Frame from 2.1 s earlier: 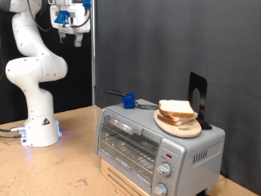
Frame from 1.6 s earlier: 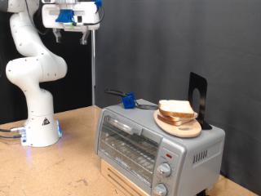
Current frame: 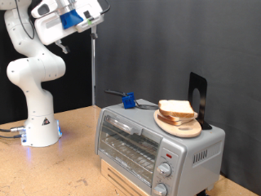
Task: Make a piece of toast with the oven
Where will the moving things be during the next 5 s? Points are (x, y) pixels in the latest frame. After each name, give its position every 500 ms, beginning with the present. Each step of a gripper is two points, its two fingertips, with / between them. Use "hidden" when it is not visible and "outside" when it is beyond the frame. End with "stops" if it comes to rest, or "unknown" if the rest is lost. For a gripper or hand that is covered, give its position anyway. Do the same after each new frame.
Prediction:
glass toaster oven door: (127, 149) (127, 149) (127, 149) (127, 149) (127, 149) (127, 149) (127, 149) (127, 149) (125, 150) (122, 151) (120, 152)
gripper: (70, 52)/(93, 40) (82, 69)/(106, 57) (87, 90)/(110, 80) (91, 90)/(112, 76) (90, 102)/(110, 86) (91, 104)/(111, 88) (94, 120)/(114, 106) (93, 128)/(114, 116) (90, 132)/(112, 119) (80, 136)/(102, 124) (74, 144)/(98, 133)

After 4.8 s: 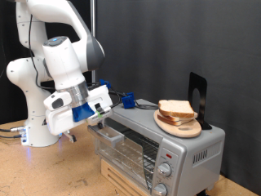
glass toaster oven door: (120, 152) (120, 153) (119, 153) (118, 155) (116, 157) (115, 158) (117, 155) (119, 154) (118, 154) (117, 155) (116, 157)
gripper: (76, 140)/(100, 129) (73, 147)/(98, 136) (71, 147)/(96, 137) (65, 148)/(90, 137) (61, 150)/(88, 143) (63, 156)/(90, 150) (73, 154)/(98, 144) (75, 145)/(100, 135) (74, 143)/(99, 133) (70, 144)/(95, 136) (69, 145)/(95, 136)

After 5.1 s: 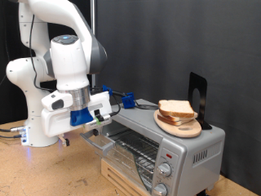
glass toaster oven door: (116, 157) (108, 170) (100, 185) stops
gripper: (69, 145)/(94, 136) (62, 149)/(89, 142) (64, 162)/(91, 156) (68, 162)/(94, 152) (58, 145)/(82, 131) (60, 120)/(83, 104) (78, 109)/(96, 90) (96, 89)/(107, 78) (101, 81)/(107, 72) (103, 66)/(106, 58) (107, 61)/(112, 56)

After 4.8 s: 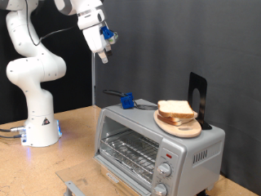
black spatula with blue grip block: (130, 101) (130, 101) (130, 101) (130, 101) (130, 101) (130, 101) (130, 101) (130, 100) (130, 98) (128, 91) (126, 83)
gripper: (106, 62)/(110, 56) (108, 60)/(112, 56) (114, 71)/(118, 66) (121, 86)/(124, 80) (123, 96)/(126, 90) (126, 103)/(129, 97) (128, 106)/(130, 99) (129, 104)/(130, 100) (128, 103)/(130, 99) (125, 90)/(126, 85) (124, 86)/(126, 82)

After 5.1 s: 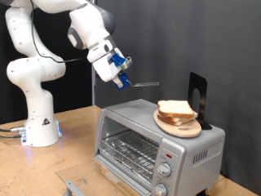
black spatula with blue grip block: (126, 81) (113, 80) (102, 85) (98, 88) (98, 90) (107, 95) (116, 99) (121, 101) (123, 101) stops
gripper: (122, 86)/(125, 82) (107, 86)/(112, 81) (96, 90)/(102, 85) (90, 93)/(96, 88) (90, 96)/(96, 90) (102, 100)/(109, 95) (110, 105)/(117, 100) (115, 107)/(122, 102) (118, 107)/(124, 102) stops

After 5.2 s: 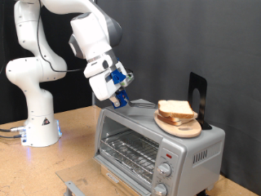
black spatula with blue grip block: (124, 99) (122, 97) (120, 98) (122, 99) (124, 99) (124, 100) (125, 100) (125, 99) (128, 98) (131, 96) (133, 99)
slice of white bread: (175, 109) (175, 109) (175, 109) (177, 109) (177, 109) (178, 109) (178, 109) (179, 109) (181, 110) (184, 110) (184, 111)
gripper: (119, 105)/(124, 99) (117, 102)/(122, 97) (115, 104)/(121, 99) (117, 105)/(122, 100) (118, 105)/(124, 100) (118, 106)/(124, 101) (120, 105)/(125, 100) (120, 104)/(126, 99) (121, 105)/(126, 99) (126, 102)/(131, 97) (128, 104)/(133, 99)

